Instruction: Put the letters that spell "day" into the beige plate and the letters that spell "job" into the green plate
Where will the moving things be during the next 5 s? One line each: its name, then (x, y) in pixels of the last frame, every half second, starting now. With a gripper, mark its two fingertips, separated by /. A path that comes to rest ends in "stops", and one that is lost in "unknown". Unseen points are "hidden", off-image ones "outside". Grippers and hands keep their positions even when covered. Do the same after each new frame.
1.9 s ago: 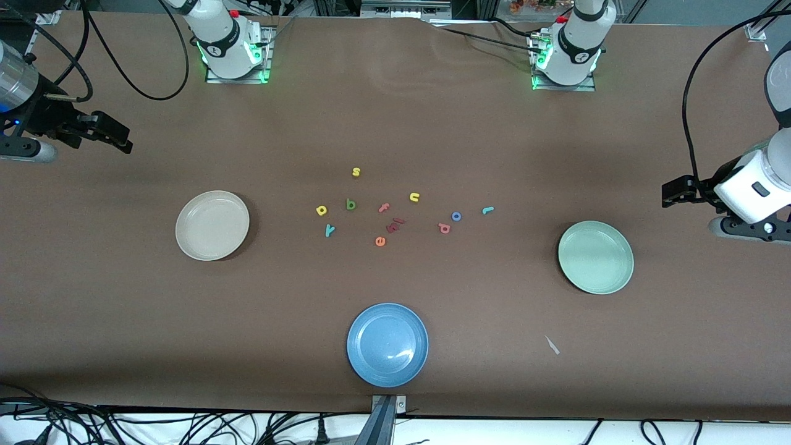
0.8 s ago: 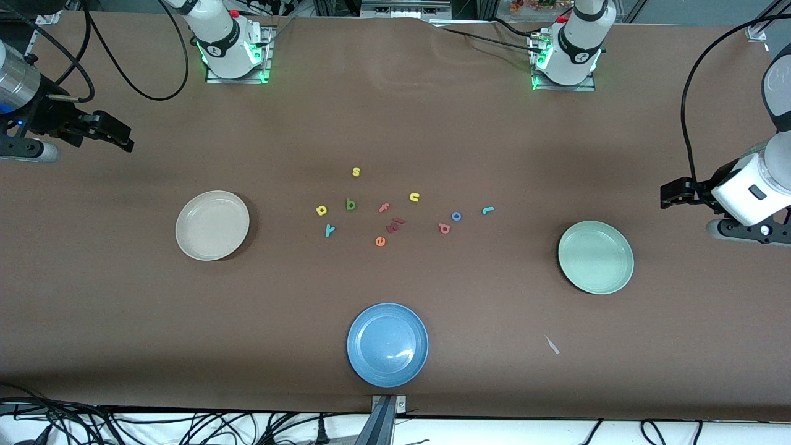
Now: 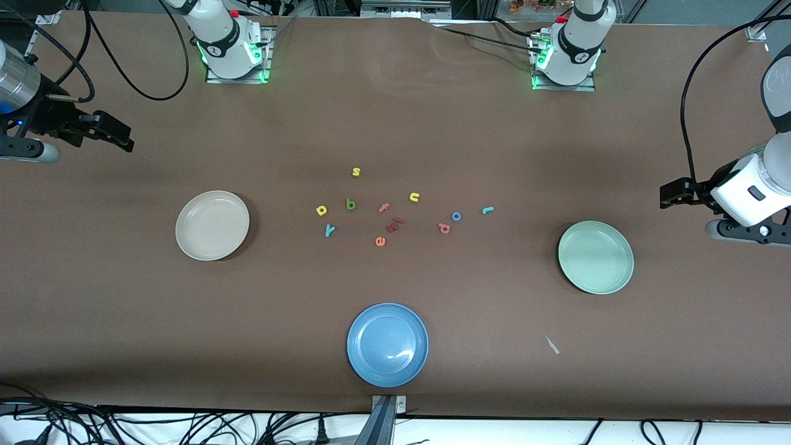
robot's left gripper: (663, 203)/(712, 209) (663, 203)/(712, 209) (663, 203)/(712, 209) (663, 203)/(712, 209) (664, 203)/(713, 209) (664, 204)/(713, 209) (665, 204)/(714, 209) (664, 204)/(711, 209) (666, 203)/(713, 207) (669, 209)/(710, 209) (574, 204)/(610, 207)

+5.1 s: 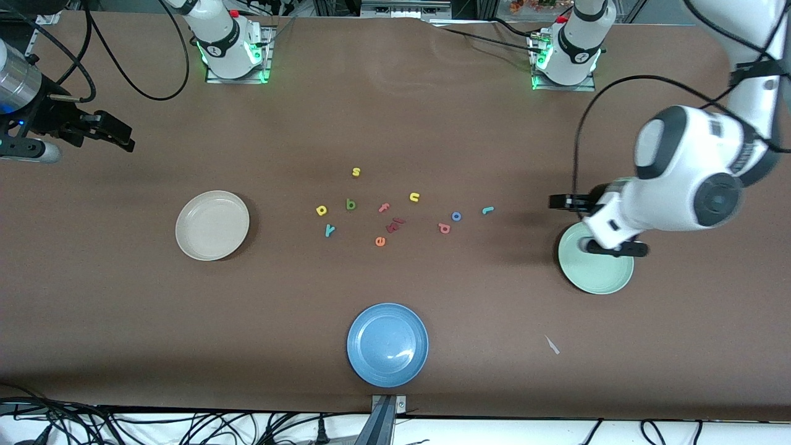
teal letter j: (487, 210) (487, 210) hidden hidden hidden hidden hidden hidden (596, 237) stops
robot's left gripper: (553, 203)/(589, 207) (493, 200)/(525, 203) (480, 202)/(504, 206) (477, 209)/(496, 213) (481, 208)/(494, 211) (489, 206)/(492, 207) (559, 210)/(562, 210) (609, 229)/(612, 229) (596, 238)/(616, 238) (517, 227)/(549, 217) (463, 233)/(486, 215)
robot's right gripper: (84, 143)/(131, 148) (84, 143)/(131, 148) (84, 143)/(131, 148) (84, 143)/(131, 148) (84, 143)/(131, 148) (85, 143)/(131, 148) (112, 153)/(157, 155) (193, 188)/(233, 190) (276, 208)/(310, 218) (322, 222)/(343, 230) (319, 227)/(339, 234)

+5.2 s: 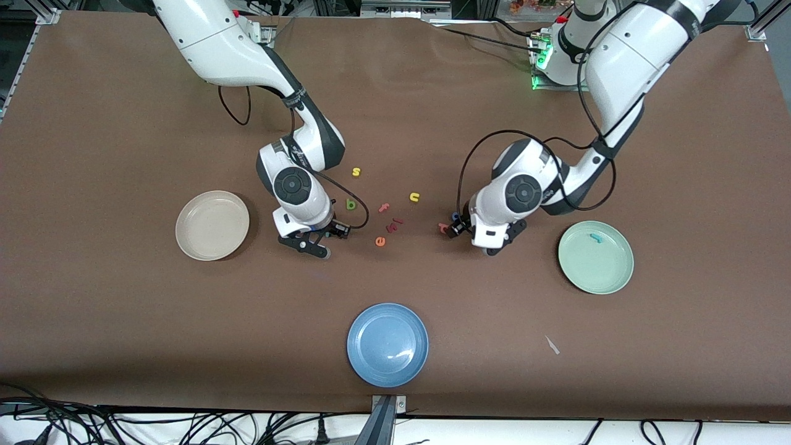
blue letter o: (456, 216) hidden hidden hidden hidden hidden hidden (583, 247) hidden (583, 247) (583, 247)
robot's left gripper: (450, 229)/(472, 211) (445, 215)/(464, 201) (448, 217)/(463, 205) (452, 217)/(461, 210) (454, 217)/(460, 212) (513, 228)/(520, 223) (592, 242)/(599, 237) (570, 250)/(593, 237) (481, 231)/(508, 211) (446, 236)/(467, 215) (439, 237)/(454, 214)
robot's right gripper: (320, 229)/(340, 236) (324, 230)/(336, 234) (326, 231)/(334, 233) (308, 234)/(317, 237) (231, 230)/(240, 231) (207, 216)/(215, 216) (202, 217)/(229, 217) (260, 208)/(293, 208) (302, 206)/(329, 207) (309, 213)/(327, 213) (314, 213)/(324, 214)

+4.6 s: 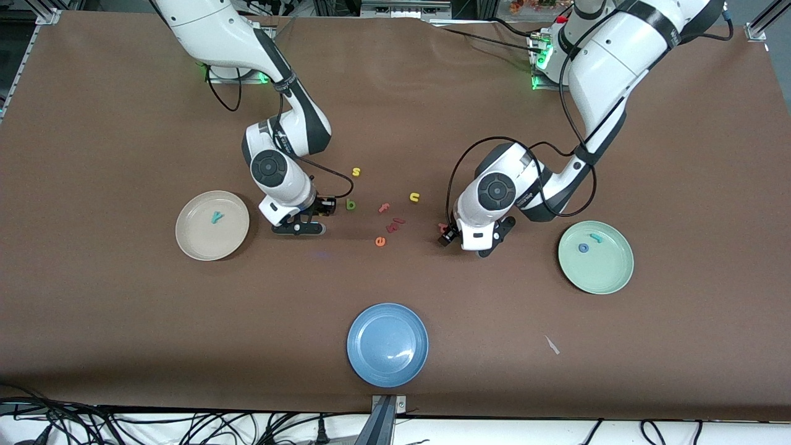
red letter b: (444, 227) (444, 227) hidden hidden (613, 251) (603, 258) (599, 260) stops
yellow letter a: (321, 210) hidden hidden hidden (198, 219) hidden hidden (196, 219) stops
robot's left gripper: (444, 236)/(463, 215) (437, 238)/(452, 215) (439, 237)/(444, 228) (477, 246)/(483, 239) (595, 251)/(603, 245) (608, 261)/(617, 256) (621, 274)/(650, 259) (662, 255)/(701, 246) (694, 221)/(742, 223) (686, 219)/(733, 224) (670, 222)/(717, 228)
robot's right gripper: (310, 213)/(326, 214) (313, 213)/(323, 213) (251, 217)/(262, 215) (206, 221)/(216, 219) (191, 221)/(201, 219) (187, 219)/(217, 215) (247, 202)/(280, 205) (310, 197)/(334, 198) (333, 200)/(354, 202) (342, 202)/(358, 203) (346, 204)/(354, 205)

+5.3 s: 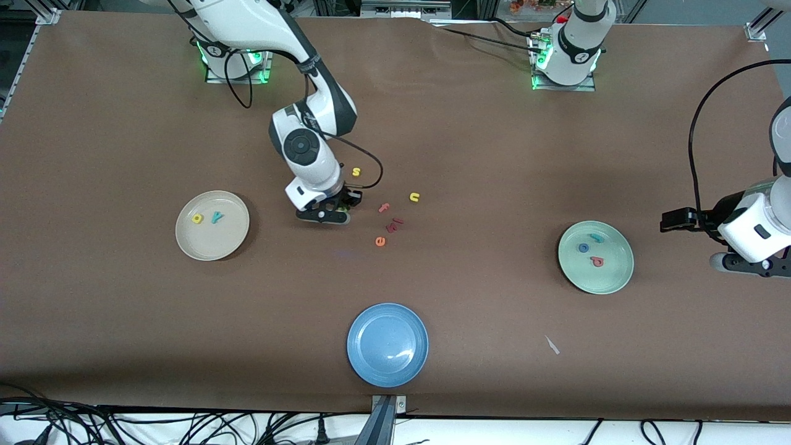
green letter d: (347, 205) (266, 216) (227, 221) stops
robot's left gripper: (663, 227)/(708, 232) (672, 237)/(718, 242) (681, 240)/(730, 244) (672, 240)/(721, 245) stops
robot's right gripper: (339, 206)/(347, 207) (261, 213)/(270, 213) (219, 220)/(228, 219) (209, 223)/(239, 221) (179, 213)/(217, 208) (161, 190)/(204, 185) (104, 168)/(150, 170) (55, 147)/(105, 147) (65, 152)/(113, 151) stops

